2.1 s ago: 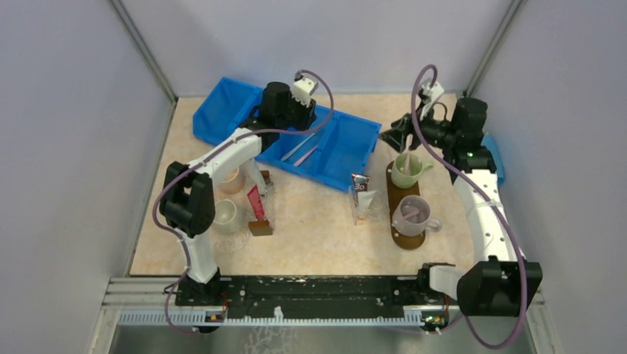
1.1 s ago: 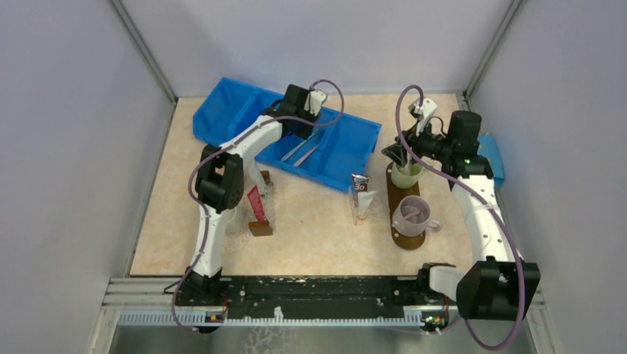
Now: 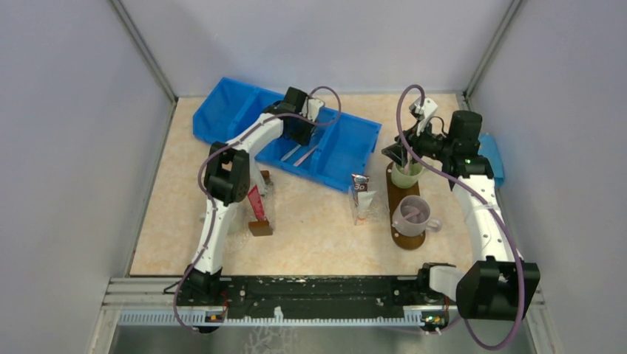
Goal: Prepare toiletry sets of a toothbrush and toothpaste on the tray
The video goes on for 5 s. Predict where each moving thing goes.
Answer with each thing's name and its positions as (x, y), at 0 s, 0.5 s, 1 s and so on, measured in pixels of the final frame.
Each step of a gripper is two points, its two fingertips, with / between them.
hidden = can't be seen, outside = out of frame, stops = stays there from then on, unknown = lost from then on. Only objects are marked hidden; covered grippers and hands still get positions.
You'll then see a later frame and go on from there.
robot's left gripper: (303, 141)/(308, 144) (304, 143)/(308, 145) (305, 143)/(305, 143) (301, 129)/(301, 129) (303, 124)/(303, 124) (304, 137)/(311, 141) (303, 143)/(308, 147) (306, 145)/(306, 145) (305, 137)/(305, 137) (304, 127)/(304, 127) (306, 126)/(312, 129)

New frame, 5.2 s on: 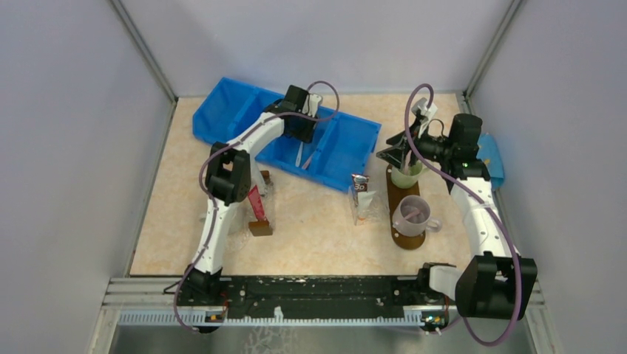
pale blue-white toothbrush: (302, 143) (302, 143) (302, 143) (301, 142) (300, 138) (303, 130) (307, 122) (311, 116) (319, 118) (326, 122) (328, 126)
robot's left gripper: (301, 137)/(310, 141) (303, 143)/(305, 144) (302, 147)/(304, 148) (302, 147)/(302, 147) (302, 138)/(302, 138) (301, 127)/(301, 127) (304, 121)/(304, 121) (312, 116)/(312, 116) (320, 116)/(320, 116) (329, 122)/(329, 122) (319, 119)/(324, 127)
robot's right gripper: (377, 152)/(386, 141) (377, 153)/(386, 141) (377, 154)/(385, 143) (376, 154)/(385, 143) (376, 153)/(384, 141) (371, 155)/(379, 143) (352, 147)/(360, 134) (326, 141)/(332, 131) (319, 140)/(324, 131) (316, 135)/(317, 133) (316, 139)/(316, 139)

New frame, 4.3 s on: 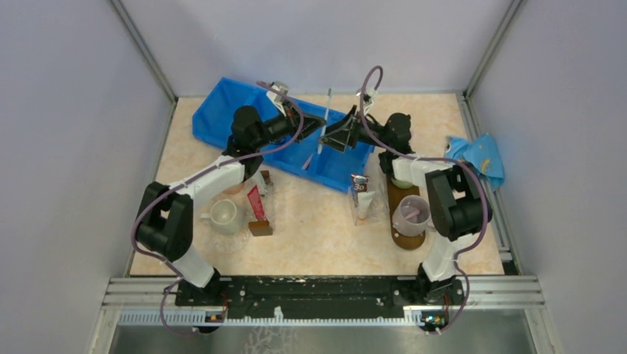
pale blue-white toothbrush: (325, 120) (327, 124) (323, 132) (310, 140) (297, 140) (264, 142) (234, 153) (215, 163) stops
robot's left gripper: (326, 121)/(326, 121) (325, 120)/(330, 125) (318, 124)/(319, 132) (319, 128)/(320, 130) (313, 130)/(313, 130) (275, 122)/(275, 122) (216, 130)/(216, 130) (207, 141)/(207, 141) (208, 150)/(211, 148) (194, 146)/(217, 130) (251, 109)/(269, 111)
robot's right gripper: (317, 139)/(320, 131) (316, 136)/(316, 135) (313, 149)/(313, 148) (303, 156)/(303, 155) (304, 164)/(305, 155) (317, 168)/(317, 145) (323, 177)/(325, 153) (323, 176)/(325, 151) (323, 176)/(325, 151) (325, 179)/(326, 154) (350, 159)/(356, 135)

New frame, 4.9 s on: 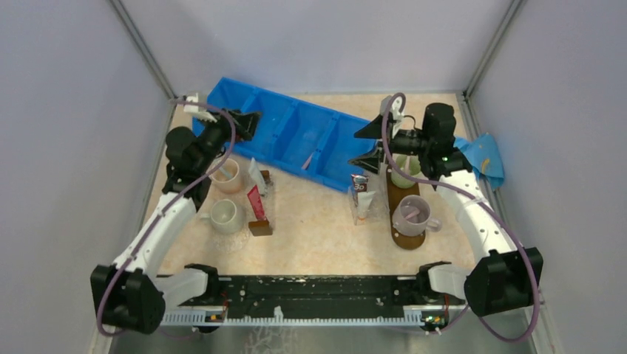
robot's left gripper: (243, 110)/(262, 112) (298, 99)/(312, 104) (307, 83)/(318, 89) (306, 111)/(309, 113) (306, 134)/(314, 137) (312, 144)/(320, 148) (312, 149)/(322, 152) (309, 146)/(315, 148) (298, 145)/(300, 145) (304, 143)/(304, 143) (302, 143)/(305, 144)
robot's right gripper: (348, 160)/(353, 135) (371, 150)/(381, 128) (385, 146)/(398, 126) stops

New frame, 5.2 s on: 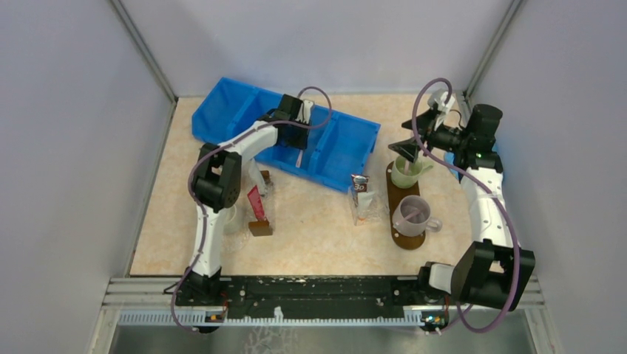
robot's left gripper: (302, 146)/(307, 148) (303, 152)/(306, 153) (303, 150)/(303, 150) (299, 138)/(299, 138) (301, 144)/(312, 147) (298, 157)/(313, 161) (298, 153)/(298, 153) (297, 149)/(301, 150) (299, 148)/(303, 148) (302, 147)/(302, 147) (302, 143)/(302, 143)
robot's right gripper: (389, 144)/(402, 124) (383, 148)/(393, 128) (370, 154)/(377, 133) (356, 156)/(362, 135) (349, 156)/(356, 136) (349, 156)/(356, 136) (349, 156)/(356, 136) (349, 157)/(355, 137) stops

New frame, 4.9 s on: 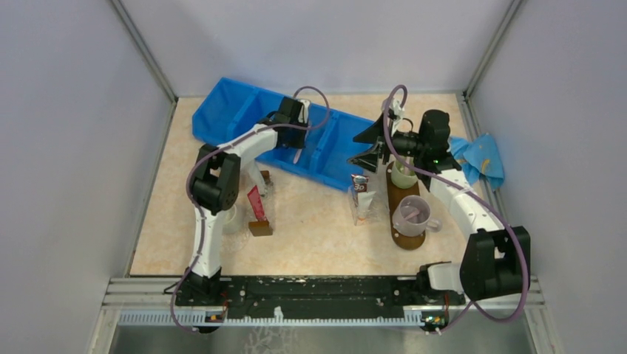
pink toothbrush: (301, 144) hidden hidden hidden hidden hidden hidden hidden (321, 152) (329, 153) (335, 155)
blue divided bin: (286, 133) (286, 133) (286, 133) (285, 133) (284, 133) (286, 133) (289, 132) (291, 132) (292, 132) (299, 134) (303, 135)
robot's left gripper: (302, 145)/(302, 145) (302, 135)/(302, 135) (303, 151)/(318, 154) (302, 149)/(307, 150) (294, 147)/(299, 148) (306, 152)/(320, 154) (312, 148)/(320, 150) (305, 152)/(308, 153) (317, 140)/(321, 141) (335, 154)/(338, 155) (332, 144)/(338, 145)
robot's right gripper: (346, 159)/(352, 139) (340, 162)/(345, 143) (339, 162)/(345, 143) (339, 163)/(345, 145) (339, 164)/(345, 146) (348, 161)/(354, 142) (360, 159)/(367, 141) (370, 158)/(376, 140) (387, 142)/(396, 124) (402, 149)/(413, 134) (403, 147)/(415, 133)

